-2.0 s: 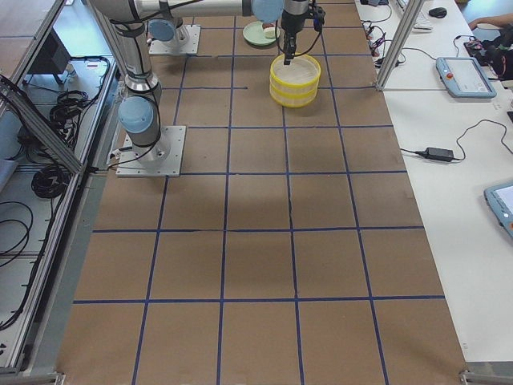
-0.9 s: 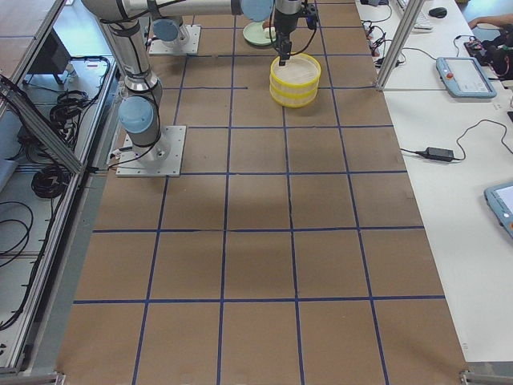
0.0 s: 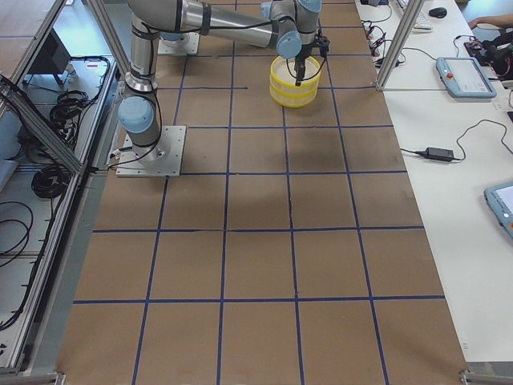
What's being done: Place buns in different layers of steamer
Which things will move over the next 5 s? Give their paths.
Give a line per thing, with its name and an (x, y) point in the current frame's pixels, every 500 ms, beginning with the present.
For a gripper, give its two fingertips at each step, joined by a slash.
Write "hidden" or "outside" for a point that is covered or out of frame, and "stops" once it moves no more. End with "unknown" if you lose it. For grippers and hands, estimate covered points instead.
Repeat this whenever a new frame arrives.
yellow steamer layer: (295, 75) (295, 75) (295, 75) (295, 76) (298, 78) (301, 81) (302, 89) (304, 97) (305, 103) stops
right gripper: (298, 86)/(299, 80) (297, 87)/(298, 82) (297, 89)/(297, 84) (296, 91)/(297, 85) (298, 92)/(299, 88) (300, 95)/(301, 92) (302, 102)/(303, 99) (304, 110)/(305, 107) (305, 115)/(306, 112) stops
left gripper: (271, 34)/(272, 29) (274, 35)/(275, 30) (277, 36)/(278, 31) (280, 36)/(281, 32) (280, 32)/(281, 27) (280, 29)/(281, 24) (280, 27)/(281, 22) (280, 25)/(281, 21) (282, 26)/(283, 22) (290, 42)/(291, 37) (298, 58)/(299, 53)

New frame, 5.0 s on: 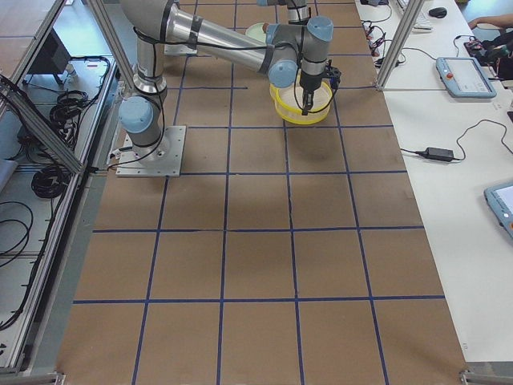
yellow steamer layer: (304, 103) (306, 95) (307, 87) (305, 82) (302, 78) (298, 74) stops
brown bun: (267, 26) hidden hidden hidden hidden hidden hidden hidden hidden hidden (301, 61)
right gripper: (305, 115)/(305, 112) (304, 107)/(305, 104) (304, 99)/(305, 95) (301, 94)/(301, 91) (296, 91)/(297, 88) (292, 88)/(292, 85) (290, 89)/(291, 85) (292, 88)/(293, 83) (296, 86)/(296, 80) (290, 74)/(291, 69) (280, 59)/(281, 55)
left gripper: (298, 58)/(299, 53) (291, 50)/(292, 45) (284, 42)/(285, 36) (279, 36)/(280, 31) (274, 33)/(275, 27) (270, 29)/(271, 24) (271, 27)/(271, 22) (281, 36)/(281, 31) (294, 49)/(295, 44) (300, 51)/(301, 47) (301, 49)/(305, 45)

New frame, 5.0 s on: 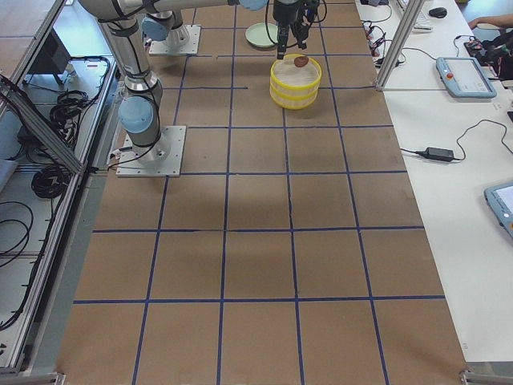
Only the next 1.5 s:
left gripper: (301, 49)/(305, 45) (293, 43)/(296, 38) (285, 37)/(287, 32) (277, 31)/(279, 26)

